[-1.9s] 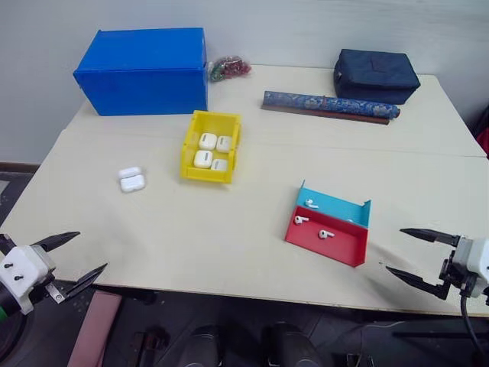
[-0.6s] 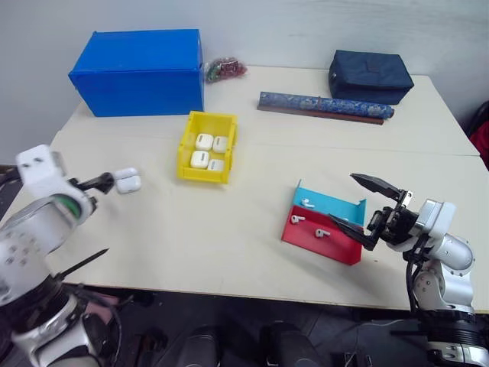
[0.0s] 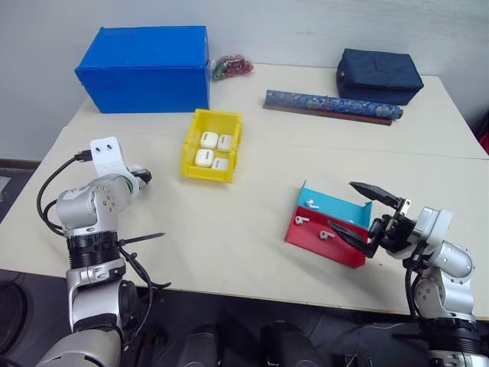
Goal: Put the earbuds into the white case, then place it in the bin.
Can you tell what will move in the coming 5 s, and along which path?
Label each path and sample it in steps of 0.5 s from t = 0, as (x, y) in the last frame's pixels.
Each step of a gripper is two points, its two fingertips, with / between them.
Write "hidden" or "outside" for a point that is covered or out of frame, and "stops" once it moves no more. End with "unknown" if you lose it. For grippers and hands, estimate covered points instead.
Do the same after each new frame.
white earbud charging case: (133, 177) (135, 177) hidden hidden hidden (127, 168) (195, 183) (278, 214) (272, 233) (258, 233) (255, 239)
left gripper: (116, 179)/(151, 176) (119, 181)/(153, 176) (123, 186)/(153, 181) (123, 186)/(150, 182) (120, 181)/(147, 177) (115, 174)/(144, 171) (184, 177)/(210, 197) (272, 196)/(287, 242) (268, 215)/(283, 258) (255, 216)/(269, 257) (251, 221)/(265, 261)
right gripper: (349, 183)/(327, 221) (352, 186)/(330, 224) (352, 183)/(328, 222) (348, 178)/(324, 216) (348, 180)/(323, 217) (348, 183)/(323, 220) (381, 210)/(357, 245) (421, 239)/(397, 272) (350, 222)/(342, 250) (327, 223)/(322, 243) (326, 227)/(321, 245)

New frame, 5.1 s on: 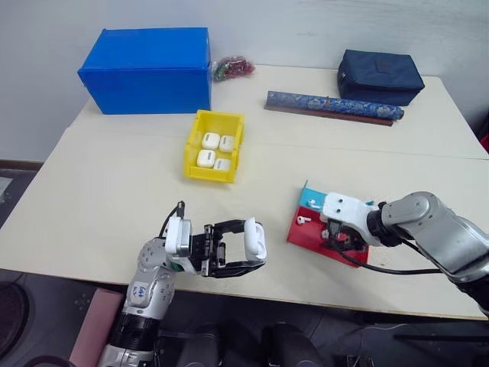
white earbud charging case: (255, 240) (254, 245) (256, 244) (262, 232) (278, 203) (281, 194) (280, 199) (280, 207) (261, 210) (244, 216) (246, 221)
white earbud: (327, 235) (326, 234) (324, 235) (324, 216) (321, 164) (291, 177) (290, 180) (286, 191) (267, 201) (248, 207) (251, 212)
left gripper: (251, 222)/(265, 263) (250, 226)/(264, 268) (251, 225)/(266, 267) (258, 214)/(274, 256) (273, 187)/(291, 231) (274, 178)/(295, 225) (273, 182)/(293, 230) (273, 190)/(291, 237) (256, 195)/(272, 236) (240, 201)/(254, 239) (243, 206)/(258, 245)
right gripper: (325, 227)/(321, 245) (325, 228)/(321, 245) (323, 230)/(321, 240) (322, 210)/(318, 221) (316, 155)/(311, 171) (288, 166)/(282, 183) (286, 169)/(280, 186) (299, 179)/(293, 200) (363, 183)/(345, 225) (432, 234)/(406, 257) (347, 189)/(339, 212)

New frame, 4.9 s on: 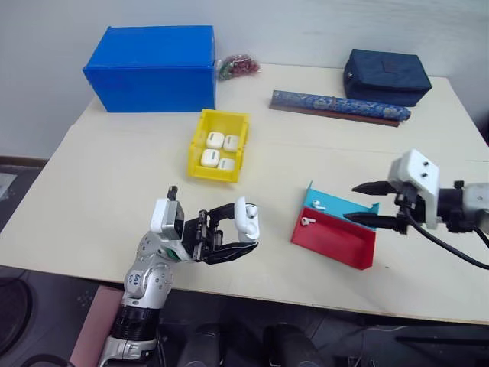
white earbud charging case: (247, 219) (245, 226) (245, 224) (244, 223) (243, 223) (242, 222) (242, 221) (241, 221) (252, 202) (262, 183) (269, 182)
white earbud: (251, 210) (250, 217) (249, 215) (248, 214) (246, 213) (246, 213) (246, 212) (245, 211) (256, 192) (266, 174) (271, 172)
white earbud: (318, 205) (315, 204) (313, 204) (309, 205) (307, 208) (307, 208) (306, 207) (306, 206) (314, 185) (323, 164) (300, 173)
left gripper: (243, 204)/(258, 244) (241, 212)/(258, 249) (241, 211)/(259, 247) (239, 210)/(258, 246) (238, 208)/(256, 245) (237, 208)/(255, 244) (237, 207)/(255, 243) (237, 206)/(255, 242) (246, 189)/(266, 224) (255, 171)/(277, 206) (261, 170)/(283, 204)
right gripper: (351, 190)/(343, 216) (327, 185)/(323, 196) (314, 191)/(311, 201) (309, 195)/(306, 208) (306, 198)/(304, 213) (305, 200)/(304, 213) (305, 201)/(303, 212) (304, 202)/(303, 211) (313, 180)/(310, 190) (322, 158)/(317, 170) (299, 168)/(294, 180)

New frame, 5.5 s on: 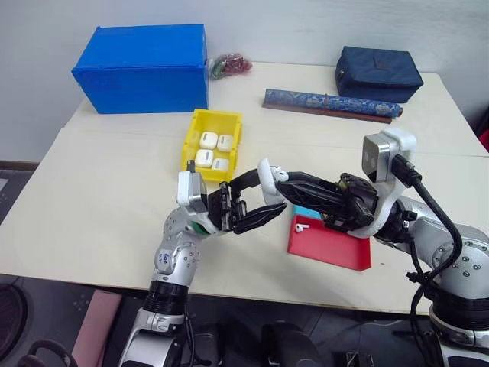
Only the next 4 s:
white earbud charging case: (273, 182) (270, 184) (267, 188) (269, 193) (272, 202) (273, 211) (268, 208) (263, 205) (243, 183)
white earbud: (275, 172) (273, 174) (270, 178) (274, 183) (277, 193) (280, 202) hidden hidden hidden
white earbud: (280, 178) (277, 185) (274, 192) (277, 200) (279, 210) (281, 219) hidden hidden hidden
left gripper: (264, 170)/(287, 204) (262, 172)/(283, 206) (261, 174)/(279, 210) (264, 179)/(280, 216) (267, 187)/(281, 227) (270, 195)/(282, 233) (265, 192)/(277, 228) (260, 189)/(272, 223) (237, 171)/(252, 198)
right gripper: (280, 174)/(275, 185) (291, 178)/(287, 188) (305, 184)/(303, 192) (305, 167)/(303, 174) (271, 168)/(270, 174) (263, 179)/(262, 185) (289, 189)/(287, 195) (316, 199)/(313, 205) (353, 210)/(345, 224)

